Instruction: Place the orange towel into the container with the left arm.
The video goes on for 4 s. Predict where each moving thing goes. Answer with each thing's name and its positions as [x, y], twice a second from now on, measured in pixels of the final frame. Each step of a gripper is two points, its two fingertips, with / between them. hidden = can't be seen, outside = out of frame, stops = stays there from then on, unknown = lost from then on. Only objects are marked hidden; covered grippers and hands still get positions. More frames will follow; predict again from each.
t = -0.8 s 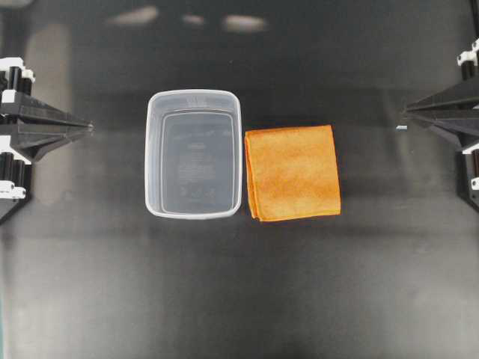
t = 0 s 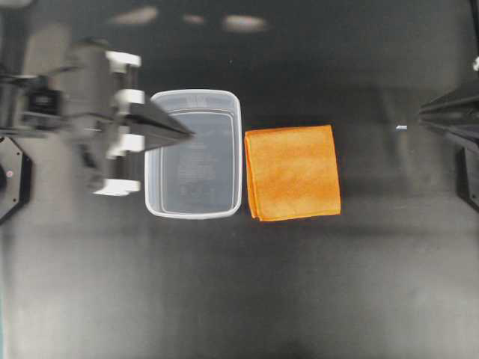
orange towel: [293, 174] [293, 174] [293, 174] [293, 174] [293, 172] [242, 143] [208, 149] [196, 156] [196, 162]
robot's left gripper: [191, 131]/[191, 137] [265, 122]/[266, 174] [297, 137]/[298, 186] [289, 146]/[287, 188] [291, 165]/[290, 172] [243, 122]/[242, 132] [190, 134]/[190, 142] [182, 132]/[181, 151] [183, 110]/[177, 164]
robot's right gripper: [432, 125]/[428, 98] [449, 143]/[441, 81] [468, 138]/[460, 73] [467, 138]/[459, 74] stops

